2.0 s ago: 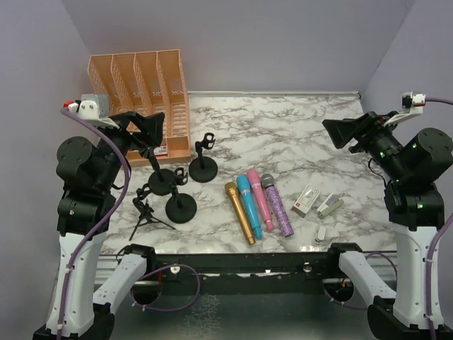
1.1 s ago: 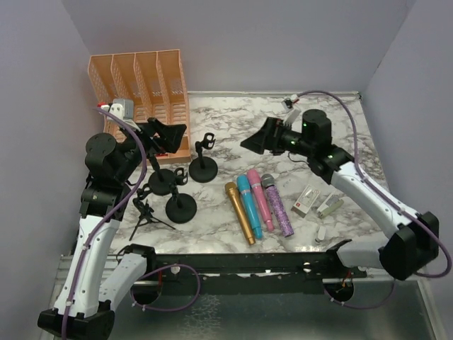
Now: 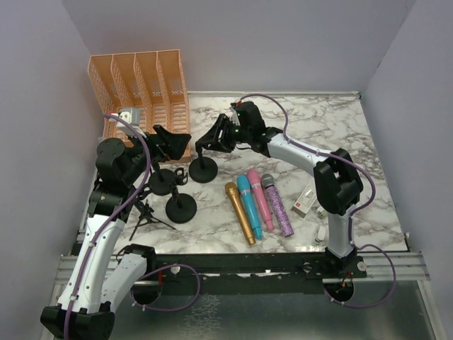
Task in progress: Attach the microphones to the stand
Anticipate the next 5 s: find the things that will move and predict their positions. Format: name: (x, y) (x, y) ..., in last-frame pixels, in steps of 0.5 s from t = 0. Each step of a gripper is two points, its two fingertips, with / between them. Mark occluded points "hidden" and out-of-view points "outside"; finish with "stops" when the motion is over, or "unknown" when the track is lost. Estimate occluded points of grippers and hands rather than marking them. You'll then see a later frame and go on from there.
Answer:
black round-base microphone stand: (203, 161) (214, 154) (237, 148) stops
gold microphone: (239, 212) (239, 212) (239, 212) (239, 212) (239, 212) (239, 212) (239, 212) (234, 200) (242, 157) (249, 124) (250, 117)
robot's left gripper: (168, 134)/(189, 134) (169, 134)/(190, 134) (175, 136)/(194, 136) (175, 137)/(194, 136) (171, 137)/(191, 136) (167, 137)/(188, 135) (166, 138)/(187, 135) (166, 138)/(187, 135) (187, 133)/(204, 134) (232, 148)/(245, 155) (242, 152)/(245, 155)
robot's right gripper: (200, 143)/(207, 148) (210, 136)/(218, 141) (233, 127)/(246, 135) (247, 122)/(264, 128) (240, 173)/(257, 170) (230, 207)/(244, 202) (232, 211)/(243, 207) (230, 202)/(237, 200) (239, 145)/(246, 145) (243, 119)/(248, 120) (237, 121)/(243, 121)

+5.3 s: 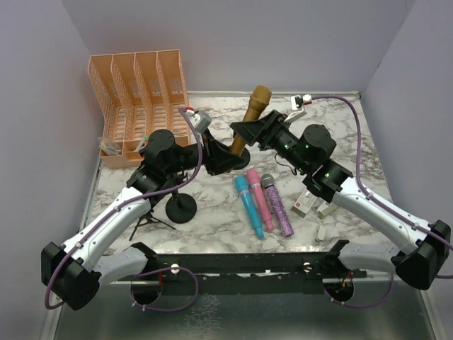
gold microphone: (250, 119) (259, 117) (279, 101) (291, 95) (285, 99) (280, 100) (276, 101) (276, 99) (270, 97) (265, 96) (260, 98)
robot's left gripper: (241, 154)/(244, 158) (241, 155)/(244, 161) (242, 126)/(257, 142) (232, 114)/(242, 132) (234, 123)/(241, 139) (241, 131)/(242, 134) (241, 131)/(244, 136) (239, 134)/(242, 140) stops
robot's right gripper: (234, 123)/(244, 124) (240, 124)/(244, 123) (280, 86)/(288, 88) (284, 90)/(292, 92) (278, 93)/(286, 95) (275, 95)/(282, 97) (269, 95)/(277, 96) (270, 94)/(277, 96) (265, 84)/(272, 87) (259, 92)/(267, 93) (252, 96)/(259, 95)

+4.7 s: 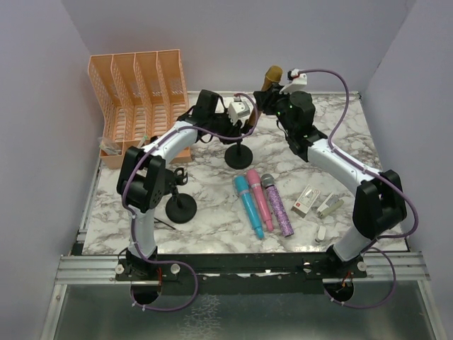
black round-base microphone stand: (239, 147) (239, 147) (239, 147) (239, 147) (239, 147) (239, 147) (239, 147) (239, 147) (238, 144) (231, 134) (219, 123)
gold microphone: (263, 97) (258, 98) (256, 101) (255, 103) (255, 105) (256, 107) (255, 108) (253, 108) (252, 107) (239, 96) (221, 84)
robot's left gripper: (240, 135)/(241, 139) (238, 134)/(241, 138) (238, 134)/(241, 138) (238, 134)/(241, 138) (238, 134)/(240, 137) (238, 134)/(241, 137) (238, 134)/(241, 137) (238, 133)/(241, 136) (239, 131)/(241, 134) (229, 122)/(233, 124) (211, 109)/(215, 110)
robot's right gripper: (256, 93)/(263, 93) (249, 96)/(256, 94) (247, 102)/(253, 100) (247, 106)/(252, 104) (245, 108)/(251, 106) (246, 110)/(251, 108) (245, 111)/(251, 109) (244, 111)/(250, 110) (245, 122)/(256, 121) (256, 122)/(270, 122) (257, 143)/(270, 144)

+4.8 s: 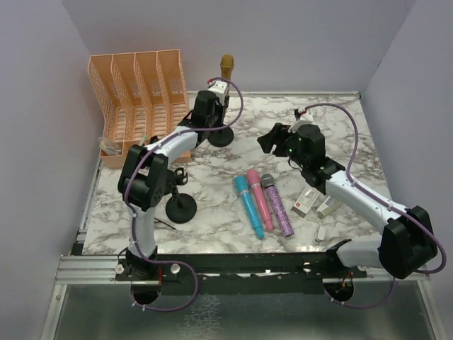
black round-base microphone stand: (222, 125) (216, 121) (212, 118) stops
gold microphone: (225, 86) (215, 82) (210, 79) stops
black round-base microphone stand: (180, 199) (180, 199) (180, 199) (180, 199) (180, 199) (180, 199) (194, 194) (206, 189) stops
robot's left gripper: (217, 112)/(221, 114) (205, 107)/(213, 107) (193, 91)/(214, 93) (161, 108)/(190, 111) (152, 127)/(181, 131) (154, 135)/(182, 138) (152, 136)/(180, 138) (162, 140)/(188, 142) (168, 140)/(193, 142) (174, 140)/(198, 142) (176, 139)/(200, 141)
robot's right gripper: (258, 139)/(272, 140) (255, 147)/(267, 149) (249, 158)/(260, 158) (203, 180)/(215, 173) (176, 177)/(191, 171) (172, 179)/(184, 175) (181, 173)/(191, 172) (207, 167)/(218, 167) (212, 150)/(229, 151) (245, 155)/(258, 156) (248, 191)/(258, 189)

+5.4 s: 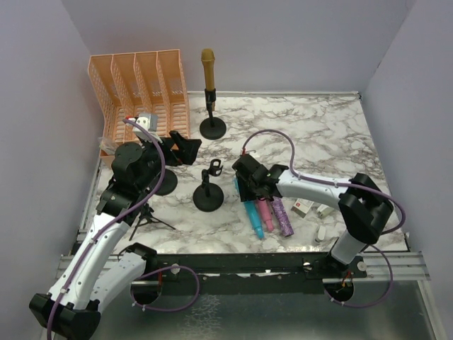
blue microphone: (248, 205) (245, 206) (248, 193) (254, 158) (254, 146) (254, 148) (256, 148) (263, 142) (271, 135) (272, 135) (268, 136)
robot's left gripper: (177, 138)/(200, 140) (178, 139)/(201, 141) (184, 138)/(205, 141) (225, 147)/(240, 157) (248, 158)/(254, 166) (251, 162)/(254, 166) (250, 167)/(253, 172) (222, 150)/(240, 164) (201, 161)/(218, 177) (204, 168)/(214, 179) (215, 171)/(218, 175)
robot's right gripper: (242, 197)/(252, 195) (240, 202)/(247, 200) (243, 189)/(250, 187) (253, 145)/(259, 146) (248, 140)/(253, 139) (246, 140)/(254, 141) (248, 140)/(253, 140) (257, 129)/(264, 128) (262, 126)/(270, 125) stops

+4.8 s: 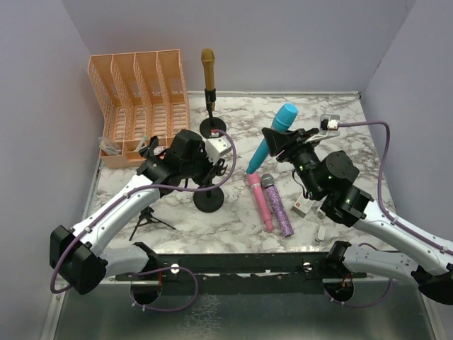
black round-base microphone stand: (210, 190) (219, 191) (225, 191) stops
blue microphone: (273, 137) (261, 135) (248, 132) (246, 142) (244, 147) (245, 146) (248, 146) (249, 151) (245, 152) stops
robot's left gripper: (212, 171)/(215, 175) (219, 174)/(222, 177) (223, 174)/(226, 178) (224, 175)/(227, 178) (225, 176)/(228, 179) (223, 176)/(226, 180) (223, 176)/(226, 180) (223, 175)/(226, 179) stops
robot's right gripper: (266, 127)/(273, 127) (254, 126)/(261, 125) (240, 124)/(248, 122) (237, 137)/(244, 134) (235, 144)/(242, 140) (235, 142)/(241, 139) (240, 141)/(246, 140) (239, 148)/(245, 145) (235, 150)/(240, 146) stops

